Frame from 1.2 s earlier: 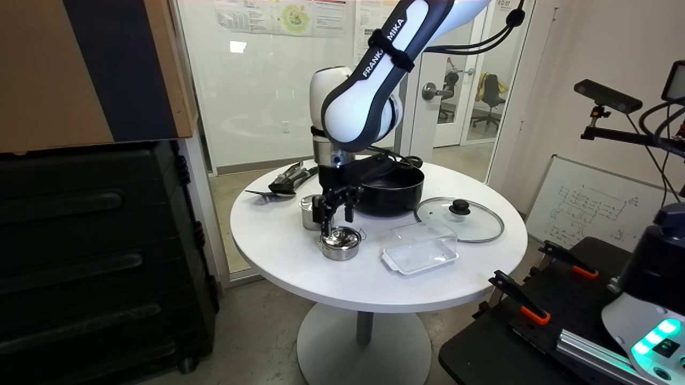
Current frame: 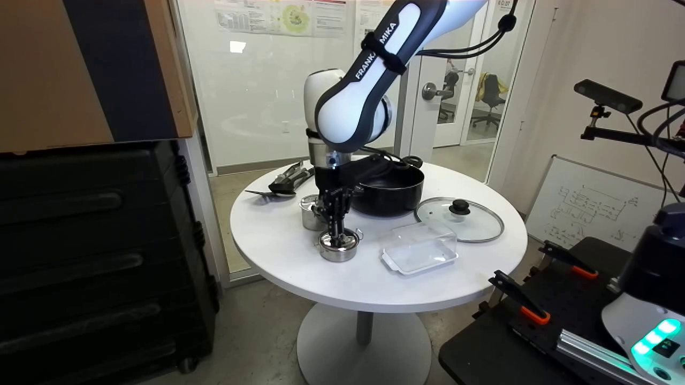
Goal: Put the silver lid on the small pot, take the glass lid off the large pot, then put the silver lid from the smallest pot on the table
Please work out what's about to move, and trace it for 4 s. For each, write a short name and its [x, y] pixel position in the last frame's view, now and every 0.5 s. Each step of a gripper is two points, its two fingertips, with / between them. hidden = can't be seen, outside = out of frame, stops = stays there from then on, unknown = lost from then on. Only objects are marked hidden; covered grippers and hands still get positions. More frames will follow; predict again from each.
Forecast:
small silver lid: [338, 238] [338, 235] [342, 225] [361, 214] [373, 221] [385, 227] [394, 233] stops
gripper: [339, 232]/[334, 236] [339, 232]/[335, 235] [337, 213]/[333, 216] [367, 209]/[363, 211] [394, 212]/[390, 214] [399, 218]/[394, 221] [396, 226]/[392, 229] [398, 226]/[389, 231] [400, 214]/[379, 227]

